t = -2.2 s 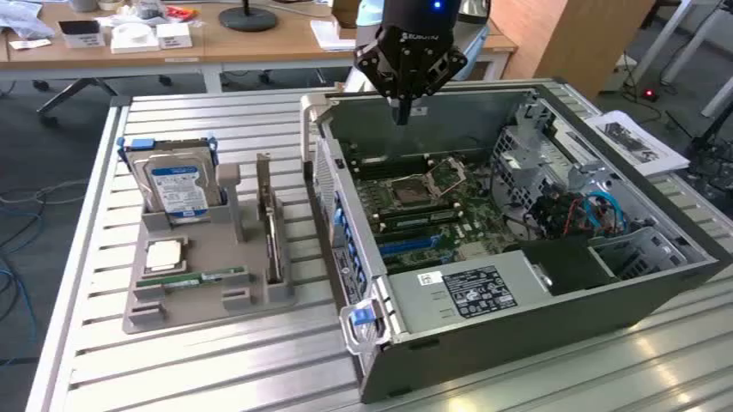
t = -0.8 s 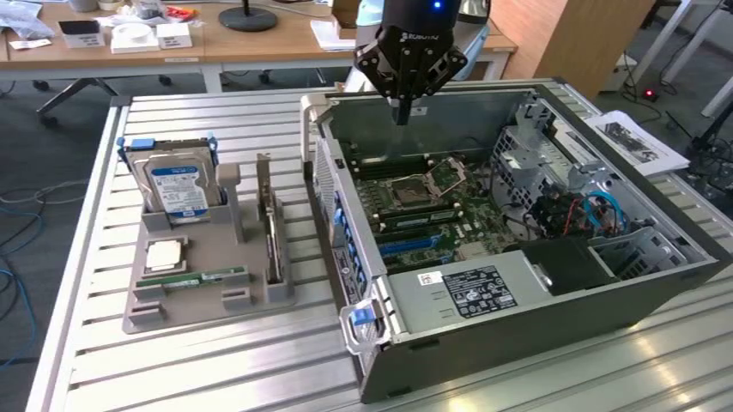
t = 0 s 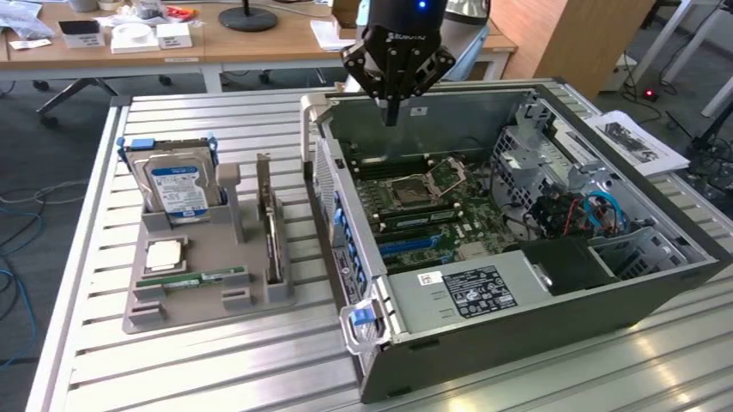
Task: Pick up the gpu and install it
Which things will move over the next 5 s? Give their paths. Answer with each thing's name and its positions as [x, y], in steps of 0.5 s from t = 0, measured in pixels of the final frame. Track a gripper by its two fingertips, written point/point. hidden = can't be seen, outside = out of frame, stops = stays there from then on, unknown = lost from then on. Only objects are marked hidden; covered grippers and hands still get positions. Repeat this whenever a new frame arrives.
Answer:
gripper: [387, 121]/[387, 121] [376, 122]/[376, 122] [367, 123]/[367, 123] [358, 124]/[357, 124] [349, 125]/[349, 125] [340, 125]/[340, 125] [331, 126]/[330, 126] [322, 127]/[322, 127] [313, 128]/[313, 128] [301, 129]/[300, 129] [289, 131]/[288, 131]

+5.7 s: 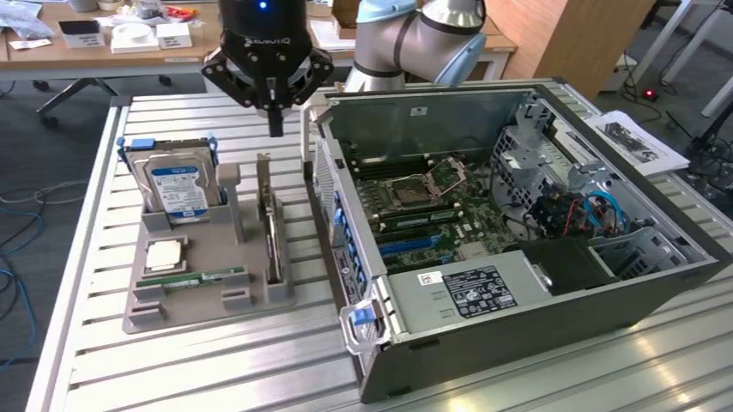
gripper: [276, 132]/[275, 132] [270, 133]/[270, 133] [267, 133]/[267, 133] [260, 134]/[260, 134] [257, 134]/[257, 134] [257, 135]/[257, 135] [258, 138]/[257, 138] [257, 142]/[257, 142] [257, 147]/[256, 147] stops

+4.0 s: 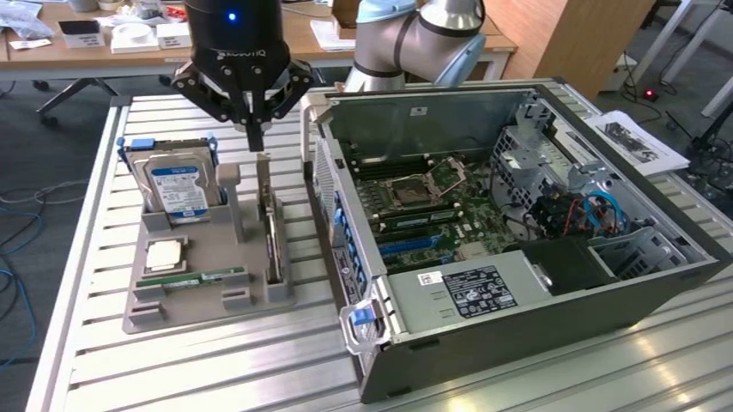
gripper: [257, 147]/[256, 147] [255, 150]/[255, 150] [254, 150]/[253, 150] [253, 150]/[253, 150] [253, 150]/[253, 150] [253, 150]/[252, 150] [262, 150]/[243, 151] [268, 149]/[237, 151] [268, 152]/[238, 154] [269, 158]/[239, 160] [269, 164]/[240, 166]

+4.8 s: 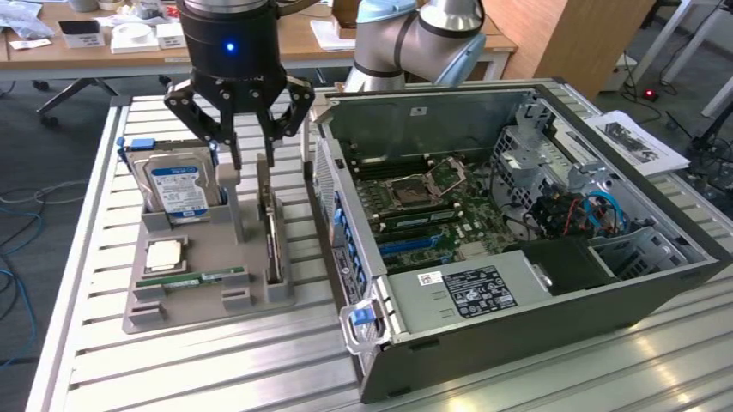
gripper: [269, 161]/[240, 163] [270, 167]/[241, 170] [270, 173]/[242, 176] [271, 179]/[243, 181] [271, 184]/[244, 186] [272, 189]/[244, 191] [272, 193]/[245, 195] [272, 196]/[246, 199] stops

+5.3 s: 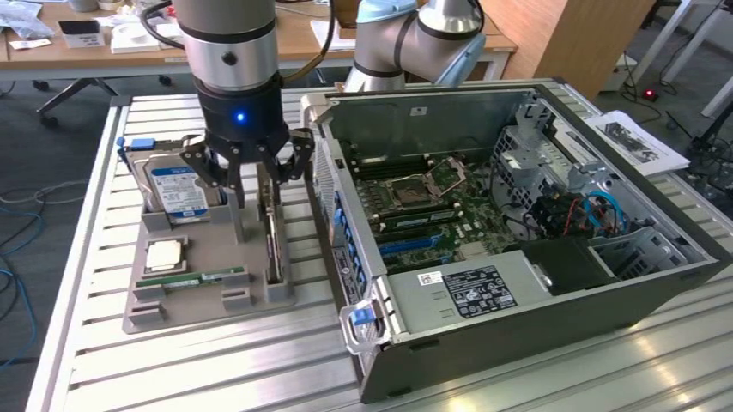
gripper: [276, 200]/[243, 203] [276, 205]/[244, 208] [279, 206]/[247, 209] [282, 207]/[251, 210] [283, 211]/[252, 214] [284, 216]/[253, 219] [284, 220]/[254, 223] [285, 224]/[255, 227] [285, 227]/[255, 231] [285, 231]/[256, 234] [285, 233]/[256, 237]

